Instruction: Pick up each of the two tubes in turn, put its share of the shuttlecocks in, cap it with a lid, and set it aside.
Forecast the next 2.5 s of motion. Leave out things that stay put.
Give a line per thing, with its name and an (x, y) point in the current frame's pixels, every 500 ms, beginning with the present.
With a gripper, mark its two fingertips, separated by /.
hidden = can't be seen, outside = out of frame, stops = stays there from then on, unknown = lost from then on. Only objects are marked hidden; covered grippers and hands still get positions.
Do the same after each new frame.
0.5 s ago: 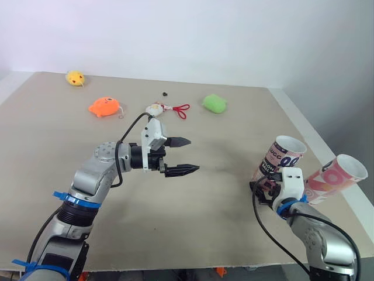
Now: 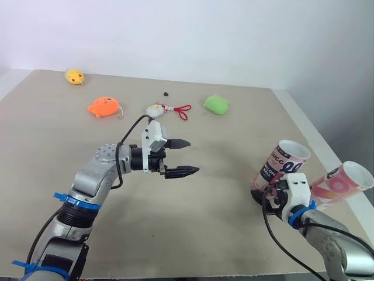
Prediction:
pink shuttlecock tube with black lettering: (278, 169) (282, 174) (286, 180) (289, 178) (294, 170) (296, 170)
left gripper: (191, 144)/(199, 169) (190, 145)/(199, 170) (189, 147)/(198, 171) (175, 148)/(186, 170) (142, 147)/(160, 163) (146, 144)/(165, 159)
right gripper: (252, 191)/(276, 180) (253, 211)/(273, 197) (254, 232)/(271, 214) (239, 235)/(252, 213) (198, 188)/(214, 171) (202, 167)/(222, 156)

